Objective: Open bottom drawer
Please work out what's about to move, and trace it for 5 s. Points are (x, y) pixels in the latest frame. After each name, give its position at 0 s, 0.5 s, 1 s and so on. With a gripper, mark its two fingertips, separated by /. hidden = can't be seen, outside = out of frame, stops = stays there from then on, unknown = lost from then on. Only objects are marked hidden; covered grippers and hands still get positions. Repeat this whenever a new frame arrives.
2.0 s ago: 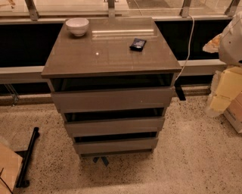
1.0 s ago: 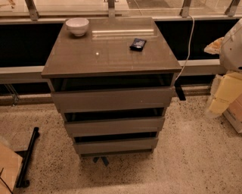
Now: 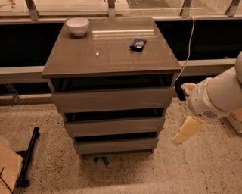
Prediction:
robot gripper with yellow fingers: (181, 86)/(173, 142) (181, 82)/(170, 138) (180, 86)/(168, 141) (175, 100)/(158, 148) (173, 112)/(155, 153) (169, 119)/(152, 158) (167, 119)/(149, 158) (170, 121)/(155, 159) (168, 123)/(154, 160) (166, 126)/(152, 161) (162, 128)/(151, 163)

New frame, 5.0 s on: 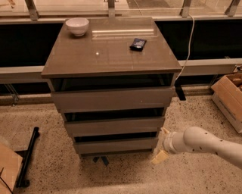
robot gripper with yellow fingers: (162, 128)/(151, 163) (160, 130)/(151, 164) (159, 131)/(152, 165) (158, 132)/(152, 165) (156, 134)/(149, 165) (155, 135)/(148, 164) (152, 135)/(146, 163) (150, 134)/(143, 160) (149, 134)/(141, 159) (148, 134)/(140, 158) (148, 134)/(137, 156)

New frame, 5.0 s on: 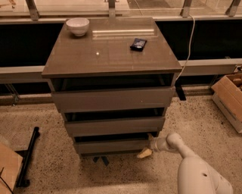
grey cabinet drawer: (115, 135) (115, 135) (115, 138) (115, 139) (116, 140) stops
robot gripper with yellow fingers: (148, 134)/(137, 156) (146, 135)/(140, 150) (144, 139)/(141, 148) (143, 142)/(141, 147) (143, 142)/(142, 148) (143, 143)/(142, 149) (144, 142)/(140, 155) (150, 145)/(142, 168) (152, 148)/(142, 174) (150, 148)/(140, 176) (148, 143)/(138, 172)

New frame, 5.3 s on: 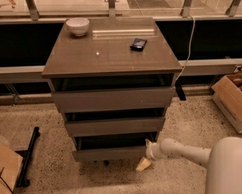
grey cabinet drawer: (116, 141) (116, 141) (116, 141) (116, 142) (116, 145) stops
robot gripper with yellow fingers: (146, 139)/(137, 170) (147, 138)/(138, 167) (148, 138)/(140, 164) (147, 142)/(141, 159) (146, 147)/(142, 158) (146, 149)/(143, 158) (154, 150)/(149, 161) (166, 155)/(158, 170) (168, 157)/(158, 177) (163, 156)/(154, 180) (156, 153)/(148, 183)

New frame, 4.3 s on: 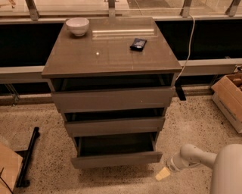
grey cabinet drawer: (116, 147) (116, 147) (116, 147) (116, 147) (116, 147) (116, 147) (116, 147) (116, 147) (116, 149) (116, 152) (117, 156)
robot gripper with yellow fingers: (166, 157)/(156, 179) (158, 154)/(150, 182) (150, 153)/(145, 184) (141, 153)/(140, 187) (136, 150)/(136, 183) (133, 145)/(132, 176) (132, 145)/(130, 169) (133, 149)/(132, 165) (137, 153)/(136, 164) (140, 156)/(138, 167) (142, 158)/(140, 174)

